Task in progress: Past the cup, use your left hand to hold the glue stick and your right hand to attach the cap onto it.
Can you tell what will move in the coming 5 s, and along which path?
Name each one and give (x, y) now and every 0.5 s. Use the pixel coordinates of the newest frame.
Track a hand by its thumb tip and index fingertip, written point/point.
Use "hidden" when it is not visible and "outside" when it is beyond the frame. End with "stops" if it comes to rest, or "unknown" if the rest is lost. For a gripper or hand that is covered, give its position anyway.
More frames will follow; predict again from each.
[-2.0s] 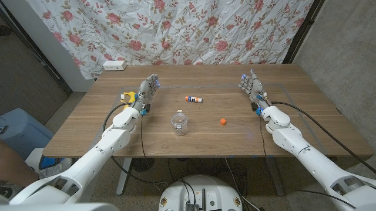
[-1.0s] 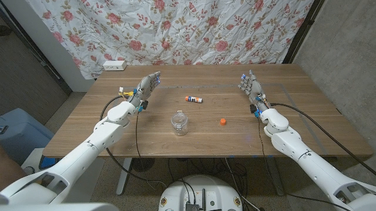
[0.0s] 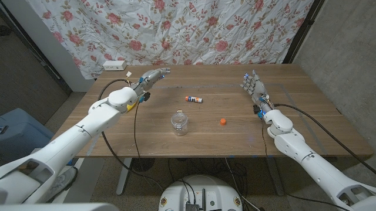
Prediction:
left hand: (170, 72)/(170, 69) (174, 74)/(174, 70) (177, 75)/(177, 70) (180, 78)/(180, 71) (180, 80)/(182, 72) (180, 83)/(184, 74) (180, 86)/(185, 76) (182, 90)/(188, 79) (186, 94)/(191, 83) (188, 96)/(194, 85) (190, 98)/(197, 88)
right hand: (254, 70)/(246, 75) (255, 71)/(247, 75) (256, 71)/(248, 76) (257, 72)/(249, 76) (258, 72)/(250, 76) (259, 73)/(251, 77) stops

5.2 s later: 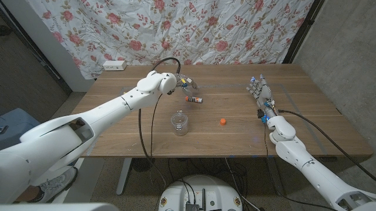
left hand: (190, 99)/(197, 89) (192, 103)/(199, 93) (192, 105)/(199, 95) (192, 105)/(197, 96) (193, 105)/(196, 97) (193, 104)/(196, 97) (194, 103)/(196, 97) (194, 103)/(196, 97) (193, 102)/(195, 96) (192, 101)/(194, 95) (190, 98)/(192, 92)

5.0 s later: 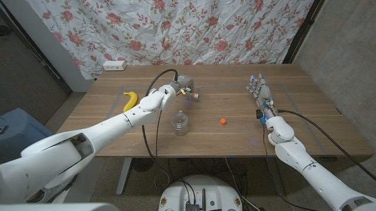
white and orange glue stick: (190, 94) (188, 93) (187, 91) (187, 90) (187, 89) (187, 87) (189, 86) (190, 84) stops
left hand: (190, 98)/(192, 92) (188, 96)/(190, 91) (187, 94)/(189, 89) (186, 92)/(188, 87) (186, 91)/(188, 86) (186, 89)/(188, 84) (186, 87)/(188, 83) (187, 86)/(189, 81) stops
right hand: (260, 73)/(252, 76) (257, 73)/(250, 75) (254, 73)/(247, 75) (249, 75)/(244, 75) (242, 79)/(241, 76) (236, 84)/(238, 78) (232, 91)/(235, 82) (229, 99)/(232, 87) (227, 104)/(229, 90) (226, 109)/(225, 91) (227, 113)/(224, 94)

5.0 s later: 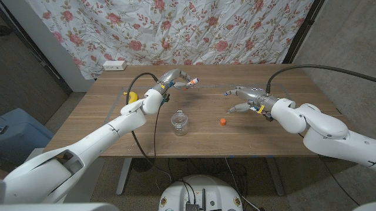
right hand: (227, 113)/(224, 94) (227, 116)/(222, 98) (227, 120)/(221, 103) (227, 123)/(219, 107) (226, 126)/(219, 110) (226, 128)/(219, 113) (227, 130)/(219, 116) (227, 130)/(219, 117) (227, 129)/(219, 117) (225, 128)/(219, 117) (224, 127)/(219, 118)

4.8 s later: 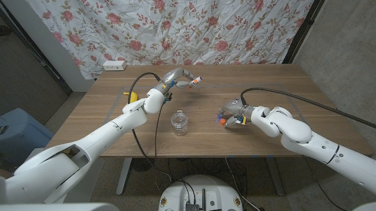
orange cap: (223, 121) (223, 121) (223, 121) (223, 121) (223, 122) (223, 122) (223, 120) (224, 118) (224, 116) (225, 111) (226, 106)
right hand: (224, 127)/(219, 117) (224, 127)/(220, 118) (224, 126)/(220, 118) (224, 126)/(221, 119) (224, 125)/(221, 119) (224, 125)/(221, 119) (225, 124)/(222, 117) (225, 122)/(222, 116) (225, 120)/(223, 113) (227, 114)/(224, 108) (227, 109)/(225, 103)

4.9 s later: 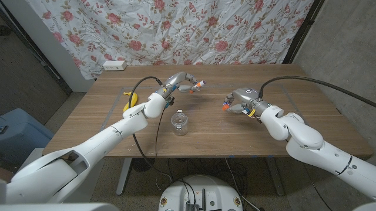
white and orange glue stick: (198, 86) (199, 87) (200, 88) (201, 88) (202, 87) (203, 87) (205, 87) (206, 87) stops
orange cap: (226, 107) (226, 101) (226, 97) (226, 92) (226, 87) (225, 82) (223, 79) (222, 77) (220, 78) stops
left hand: (194, 88)/(197, 84) (196, 90)/(198, 84) (197, 90)/(199, 85) (197, 90)/(200, 85) (198, 89)/(201, 84) (200, 89)/(203, 84) (201, 89)/(204, 84) (203, 90)/(206, 84) stops
right hand: (227, 110)/(225, 104) (228, 104)/(226, 98) (229, 100)/(227, 94) (229, 95)/(228, 89) (229, 90)/(228, 84) (228, 85)/(227, 80) (227, 81)/(225, 76) (225, 79)/(223, 74) (224, 80)/(222, 74) stops

